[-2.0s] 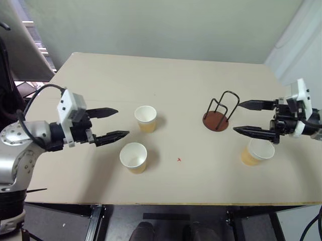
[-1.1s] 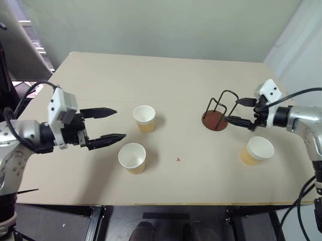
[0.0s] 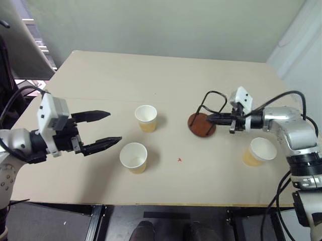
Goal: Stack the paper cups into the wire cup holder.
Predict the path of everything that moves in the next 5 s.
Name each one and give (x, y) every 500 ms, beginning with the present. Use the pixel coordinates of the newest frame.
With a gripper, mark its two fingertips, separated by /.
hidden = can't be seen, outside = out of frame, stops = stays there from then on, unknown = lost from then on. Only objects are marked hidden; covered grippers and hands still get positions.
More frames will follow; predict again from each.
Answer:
wire cup holder with wooden base: (206, 116) (190, 152) (183, 154) stops
yellow paper cup: (257, 152) (257, 152) (257, 152) (257, 152) (257, 152) (257, 151) (251, 142) (215, 113) (196, 131) (183, 147) (180, 150)
left gripper: (111, 114)/(122, 138) (127, 131)/(132, 160) (129, 131)/(134, 160) (133, 132)/(137, 161) (142, 129)/(143, 159) (147, 131)/(147, 161) (143, 132)/(145, 161) (141, 132)/(144, 161) (141, 134)/(145, 163) (140, 133)/(144, 163) (137, 135)/(140, 162)
right gripper: (207, 116)/(206, 119) (194, 154)/(194, 158) (187, 156)/(186, 161) (194, 148)/(192, 161) (230, 128)/(228, 151) (256, 144)/(251, 160) (250, 144)/(245, 152) (217, 119)/(214, 125) (202, 133)/(195, 143) (191, 135)/(194, 154) (201, 126)/(206, 156)

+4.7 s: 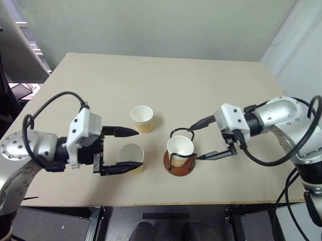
yellow paper cup: (180, 150) (180, 150) (180, 150) (181, 150) (182, 151) (183, 151) (185, 152) stops
yellow paper cup: (131, 159) (129, 159) (127, 159) (140, 139) (155, 114) (168, 128) (176, 136) (181, 140) (186, 144) stops
yellow paper cup: (142, 119) (142, 119) (142, 119) (144, 119) (145, 119) (146, 119) (147, 119) (148, 119) (149, 119) (148, 119) (150, 115)
left gripper: (139, 133)/(143, 164) (135, 136)/(138, 160) (131, 139)/(133, 157) (144, 119)/(146, 129) (159, 92)/(162, 98) (176, 109)/(177, 115) (186, 121)/(186, 127) (172, 116)/(171, 127) (152, 108)/(150, 126) (147, 112)/(145, 128) (150, 115)/(150, 122)
right gripper: (188, 130)/(195, 159) (210, 124)/(214, 154) (233, 117)/(232, 150) (236, 118)/(235, 150) (240, 119)/(239, 152) (242, 121)/(239, 153) (243, 124)/(240, 156) (242, 122)/(239, 154) (242, 119)/(239, 152) (240, 120)/(236, 153) (240, 121)/(237, 153)

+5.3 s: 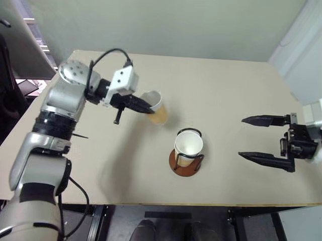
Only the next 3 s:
wire cup holder with wooden base: (186, 155) (186, 155) (186, 155) (182, 154) (178, 153) stops
yellow paper cup: (187, 152) (186, 152) (185, 152) (181, 151) (177, 150) stops
yellow paper cup: (188, 146) (187, 146) (186, 146) (182, 146) (178, 146) stops
yellow paper cup: (154, 108) (170, 119) (185, 131) (181, 137) (178, 142) stops
left gripper: (153, 107)/(155, 112) (167, 120)/(168, 126) (180, 133)/(181, 140) (172, 123)/(168, 139) (165, 110)/(155, 138) (108, 122)/(110, 145) (106, 126)/(109, 148)
right gripper: (241, 121)/(238, 153) (245, 121)/(241, 154) (248, 121)/(243, 155) (246, 119)/(242, 152) (243, 117)/(241, 149) (256, 113)/(253, 139) (257, 113)/(255, 140)

